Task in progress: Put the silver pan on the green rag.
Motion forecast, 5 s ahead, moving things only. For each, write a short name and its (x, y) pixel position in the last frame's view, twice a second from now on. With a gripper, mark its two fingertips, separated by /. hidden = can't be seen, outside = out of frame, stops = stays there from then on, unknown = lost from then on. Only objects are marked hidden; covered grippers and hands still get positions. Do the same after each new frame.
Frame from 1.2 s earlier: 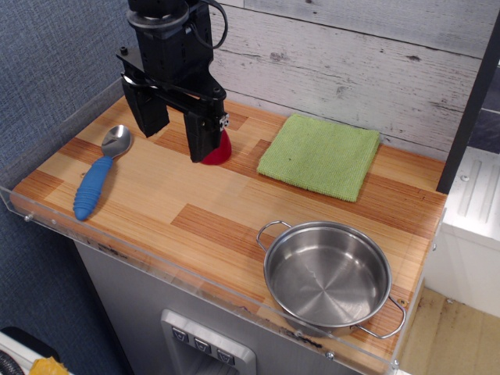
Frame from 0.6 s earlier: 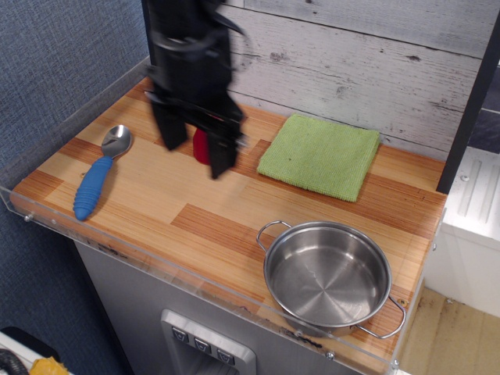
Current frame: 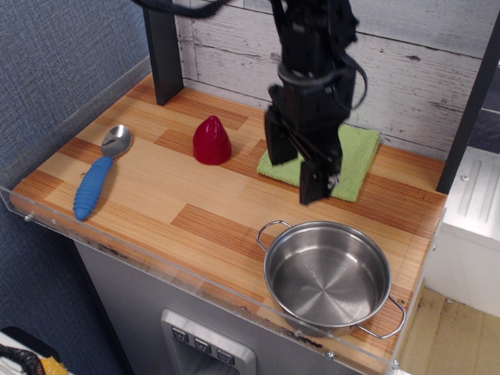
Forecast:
silver pan: (327, 280) (327, 280) (335, 282) (350, 288) (359, 269) (346, 204) (321, 162) (321, 139) (325, 131) (313, 141) (305, 150)
black robot gripper: (282, 161)/(314, 200) (306, 207)/(334, 246) (320, 232)/(336, 252) (320, 241)/(327, 247) (322, 217)/(330, 223) (306, 157)/(314, 163) (279, 127)/(287, 132) (277, 110)/(285, 114) (282, 103)/(290, 107) (272, 112)/(281, 115) (261, 111)/(287, 123)

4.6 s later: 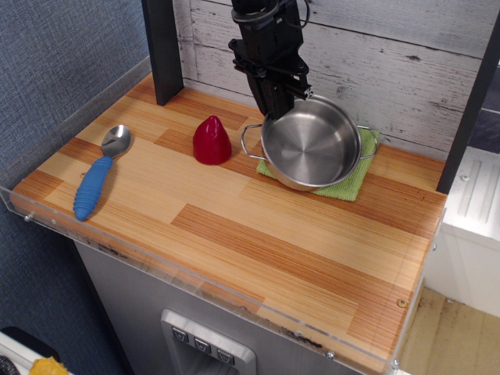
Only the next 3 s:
silver pan: (311, 143) (303, 151) stops
black robot gripper: (270, 113)/(279, 117) (259, 111)/(289, 125) (247, 88)/(285, 115) (223, 95)/(268, 125) (206, 116)/(257, 145) (207, 122)/(260, 151) (210, 128)/(268, 155)

